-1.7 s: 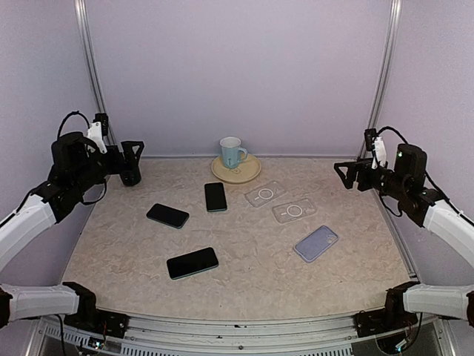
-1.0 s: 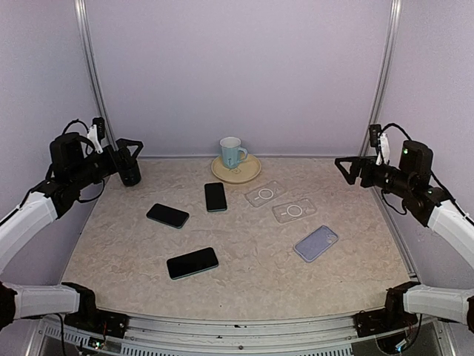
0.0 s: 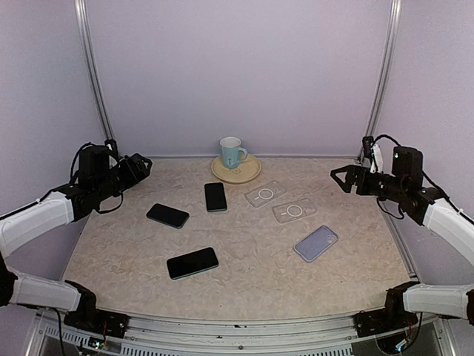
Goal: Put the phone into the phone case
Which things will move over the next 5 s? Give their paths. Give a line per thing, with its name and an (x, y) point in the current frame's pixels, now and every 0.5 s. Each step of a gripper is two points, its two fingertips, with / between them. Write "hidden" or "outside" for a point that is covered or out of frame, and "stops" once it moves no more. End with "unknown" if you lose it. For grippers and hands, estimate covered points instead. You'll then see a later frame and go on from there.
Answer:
robot's left gripper: (129, 177)/(150, 162) (152, 187)/(175, 177) (171, 195)/(196, 188) (182, 194)/(207, 191) (188, 197)/(213, 197) (185, 203)/(211, 203) (187, 217)/(213, 224) (189, 233)/(211, 252) (190, 237)/(207, 261) (192, 245)/(207, 269) (193, 247)/(206, 270)
robot's right gripper: (332, 173)/(352, 175) (318, 188)/(340, 189) (304, 194)/(329, 190) (299, 203)/(325, 197) (298, 205)/(324, 199) (297, 206)/(323, 200) (295, 210)/(319, 202) (295, 214)/(320, 205) (297, 219)/(321, 211) (293, 216)/(317, 209) (287, 217)/(310, 210)

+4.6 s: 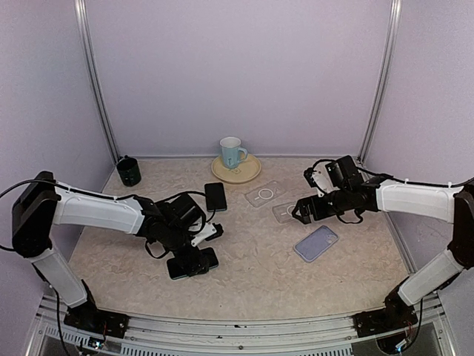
black smartphone: (193, 263) (193, 263) (193, 263) (193, 262) (194, 262) (194, 262) (201, 260) (210, 258) (218, 256) (231, 252) (240, 250)
robot's left gripper: (192, 248)/(206, 271) (193, 248)/(206, 271) (194, 252)/(206, 273) (195, 251)/(206, 268) (197, 251)/(208, 269) (197, 251)/(207, 269) (200, 251)/(210, 268) (203, 249)/(214, 267) (219, 244)/(231, 263) (234, 238)/(245, 257) (244, 238)/(255, 258)
robot's right gripper: (292, 215)/(316, 208) (286, 217)/(309, 210) (285, 221)/(307, 213) (283, 221)/(306, 214) (283, 221)/(305, 214) (282, 222)/(304, 214) (277, 226)/(299, 218) (268, 229)/(287, 223) (260, 235)/(277, 231) (252, 241)/(267, 238) (247, 243)/(258, 241)

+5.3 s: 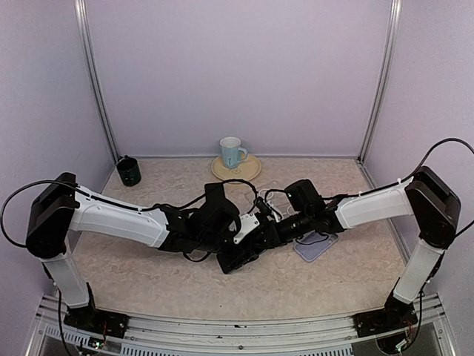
black smartphone: (241, 250) (243, 249) (244, 246) (252, 227) (262, 215) (267, 204) (265, 206) (263, 209) (263, 208) (257, 210) (244, 210)
robot's left gripper: (244, 237)/(256, 257) (244, 235)/(256, 255) (241, 224)/(259, 250) (225, 206)/(248, 226) (229, 199)/(244, 206) (243, 211)/(252, 213) (251, 210)/(255, 210) (253, 212)/(256, 212) (254, 210)/(254, 210) (248, 215)/(249, 215) (235, 210)/(236, 210)
robot's right gripper: (248, 245)/(255, 245) (249, 244)/(251, 244) (250, 243)/(251, 243) (262, 221)/(264, 221) (280, 213)/(281, 212) (282, 201)/(282, 200) (278, 205)/(278, 204) (277, 206)/(277, 205) (277, 205)/(277, 204) (276, 203)/(279, 198) (298, 198)/(307, 197)

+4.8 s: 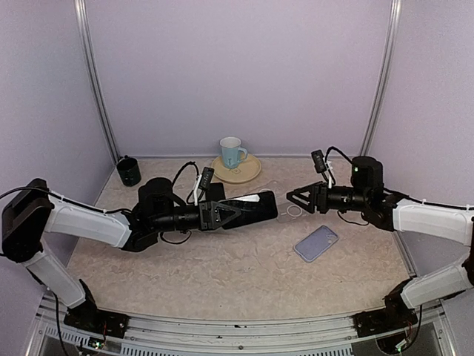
black smartphone: (248, 210) (239, 208) (236, 206) (236, 211) (237, 212) (238, 214) (239, 216) (239, 218) (236, 219) (235, 219) (236, 228)
lavender phone case: (316, 243) (316, 243) (316, 243) (316, 243) (316, 244) (303, 241) (291, 237) (277, 236) (260, 243) stops
robot's left gripper: (239, 212)/(239, 212) (229, 210)/(230, 210) (226, 208)/(227, 208) (227, 212)/(228, 212) (228, 214)/(229, 213) (229, 212)/(229, 212) (229, 213)/(230, 213) (232, 219)/(233, 219) (230, 220)/(231, 219) (228, 219)/(229, 219) (231, 229)/(232, 228)
robot's right gripper: (288, 196)/(295, 193) (308, 207)/(319, 207) (319, 215)/(331, 216) (322, 226)/(334, 227) (324, 229)/(333, 230) (326, 232)/(328, 232) (317, 236)/(317, 236) (297, 234)/(297, 234) (279, 238)/(282, 239) (272, 229)/(290, 232) (283, 222)/(308, 224)

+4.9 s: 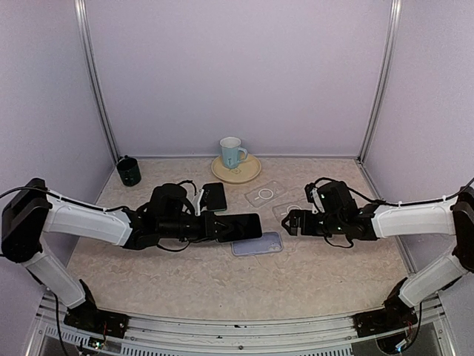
black smartphone: (236, 228) (239, 229) (242, 230) (246, 233) (248, 235) (252, 237) (251, 236) (251, 236) (253, 237) stops
robot's left gripper: (231, 228)/(232, 228) (234, 229)/(235, 229) (237, 231)/(238, 230) (243, 231)/(244, 231) (243, 232)/(244, 232) (245, 236)/(246, 235) stops
robot's right gripper: (283, 222)/(308, 224) (293, 204)/(319, 206) (291, 209)/(316, 211) (280, 225)/(303, 225) (276, 230)/(298, 229) (273, 234)/(295, 233) (271, 234)/(292, 232) (269, 235)/(291, 233) (266, 242)/(287, 239) (262, 244)/(284, 241) (260, 243)/(281, 240)

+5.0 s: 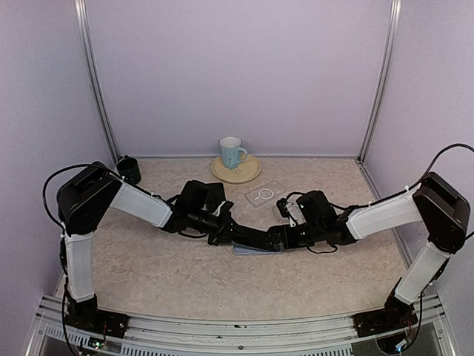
robot's right gripper: (260, 243)/(281, 240) (259, 242)/(281, 240) (259, 242)/(281, 240) (258, 242)/(281, 239) (259, 241)/(281, 239) (258, 241)/(280, 238) (259, 232)/(281, 229) (268, 235)/(288, 235) (263, 238)/(281, 240) (263, 236)/(277, 240) (265, 234)/(275, 240)

